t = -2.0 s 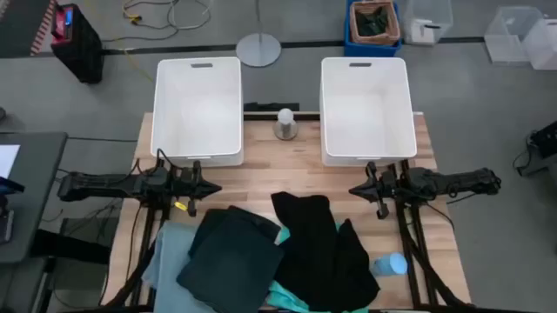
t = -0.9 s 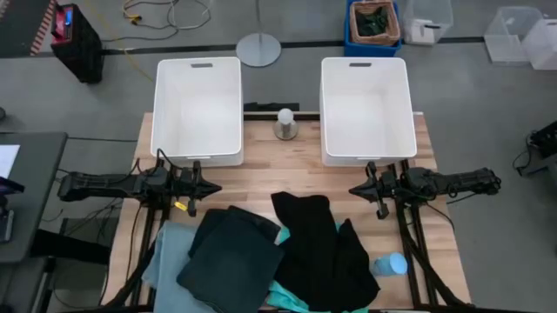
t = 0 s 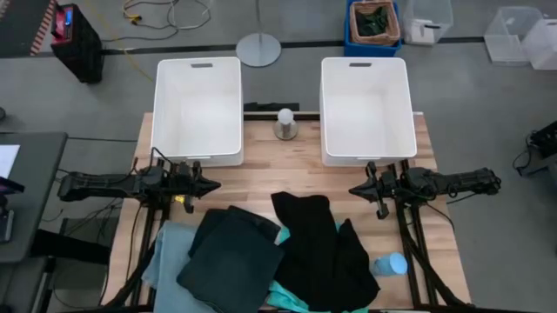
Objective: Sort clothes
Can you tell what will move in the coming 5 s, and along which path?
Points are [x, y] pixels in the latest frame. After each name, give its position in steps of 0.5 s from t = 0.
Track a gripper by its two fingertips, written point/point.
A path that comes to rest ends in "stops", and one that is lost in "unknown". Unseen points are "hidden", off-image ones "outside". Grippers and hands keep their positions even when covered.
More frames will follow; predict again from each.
dark denim jeans: [231, 259] [231, 259] [231, 259] [231, 259] [231, 259] [231, 259] [231, 259] [231, 259] [232, 259] [228, 242] [215, 201]
robot's left gripper: [221, 184]/[221, 184] [208, 163]/[208, 163] [214, 183]/[214, 183] [229, 244]/[227, 247] [213, 272]/[211, 277] [205, 265]/[202, 279] [194, 253]/[201, 266] [196, 262]/[207, 275] [206, 266]/[208, 268] [217, 257]/[218, 259] [208, 206]/[208, 209]

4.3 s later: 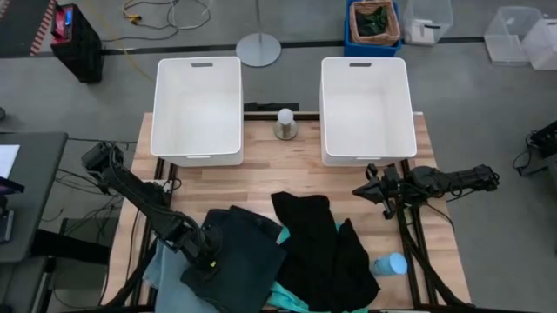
dark denim jeans: [233, 259] [220, 217] [207, 176] [188, 133] [176, 127] [173, 103] [173, 85] [179, 84] [186, 92] [187, 105] [187, 121]
robot's left gripper: [212, 263]/[213, 265] [217, 231]/[217, 233] [190, 164]/[189, 167] [150, 84]/[151, 87] [150, 71]/[153, 75] [148, 23]/[152, 26] outside outside outside [177, 25]/[181, 28] [189, 69]/[192, 71]

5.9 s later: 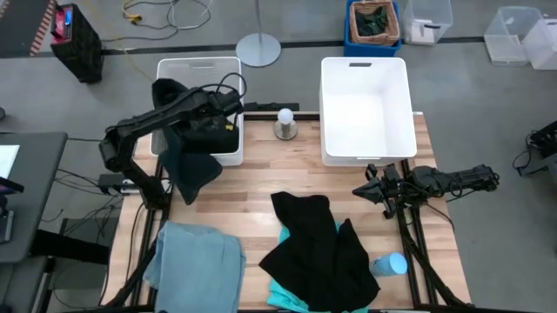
robot's left gripper: [203, 113]/[208, 118] [213, 123]/[223, 132] [202, 109]/[215, 115] [197, 120]/[209, 127] [173, 137]/[186, 141] [175, 137]/[187, 144] [188, 141]/[197, 151] [200, 159]/[201, 172] [208, 169]/[203, 182] [223, 174]/[215, 185] [224, 171]/[219, 183]

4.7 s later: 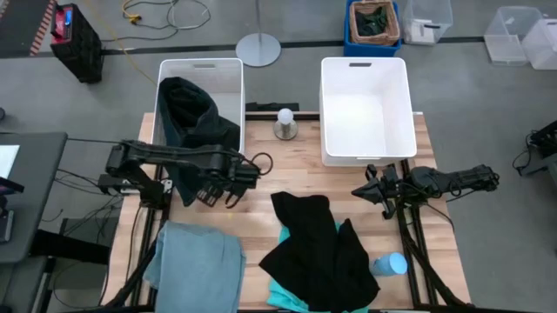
white plastic bin: [199, 113] [199, 113] [199, 113] [199, 113] [199, 113] [199, 113] [199, 113] [199, 113] [199, 115] [196, 121] [195, 125]
robot's left gripper: [225, 175]/[217, 186] [220, 168]/[218, 180] [192, 140]/[197, 148] [177, 152]/[183, 157] [172, 141]/[183, 145] [172, 144]/[184, 147] [189, 152]/[198, 162] [199, 153]/[205, 165] [200, 159]/[201, 161] [195, 159]/[196, 162] [198, 167]/[200, 171]

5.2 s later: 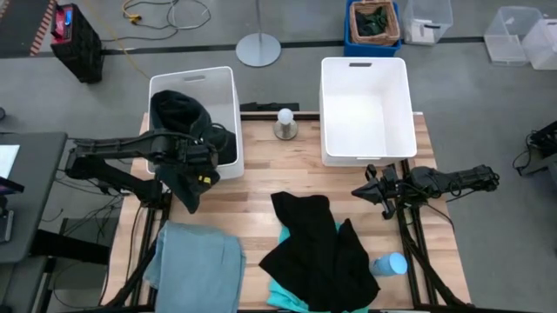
dark denim jeans: [187, 147] [195, 146] [199, 132] stops
robot's left gripper: [198, 168]/[200, 172] [202, 161]/[203, 163] [192, 120]/[193, 121] [191, 126]/[196, 131] [216, 125]/[224, 132] [225, 135]/[230, 143] [222, 146]/[227, 155] [227, 154]/[231, 163] [226, 152]/[230, 161] [226, 151]/[230, 161] [221, 153]/[225, 163]
robot's right gripper: [353, 194]/[352, 193] [353, 194]/[352, 193] [353, 194]/[352, 193] [353, 194]/[352, 193] [362, 183]/[362, 182] [372, 168]/[371, 167] [354, 160]/[353, 159] [312, 201]/[312, 195] [315, 240]/[316, 226] [320, 248]/[321, 234] [318, 249]/[319, 238]

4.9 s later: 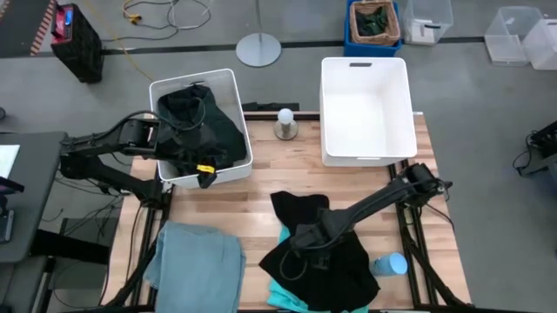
black garment: [319, 256] [319, 256] [316, 249] [301, 224] [278, 188] [259, 159] [252, 156] [244, 152] stops
robot's left gripper: [222, 153]/[226, 163] [218, 152]/[222, 162] [212, 144]/[217, 154] [227, 146]/[228, 157] [224, 139]/[224, 151] [184, 114]/[181, 126] [180, 112]/[177, 125] [178, 110]/[175, 123] [180, 112]/[177, 124] [180, 109]/[177, 121] [180, 107]/[178, 118]
robot's right gripper: [319, 249]/[321, 236] [317, 245]/[317, 245] [304, 229]/[304, 229] [278, 173]/[278, 173] [258, 133]/[258, 133] [231, 86]/[231, 86] [226, 55]/[226, 55] [201, 112]/[201, 112] [202, 144]/[204, 140] [209, 133]/[214, 117] [250, 160]/[255, 145]

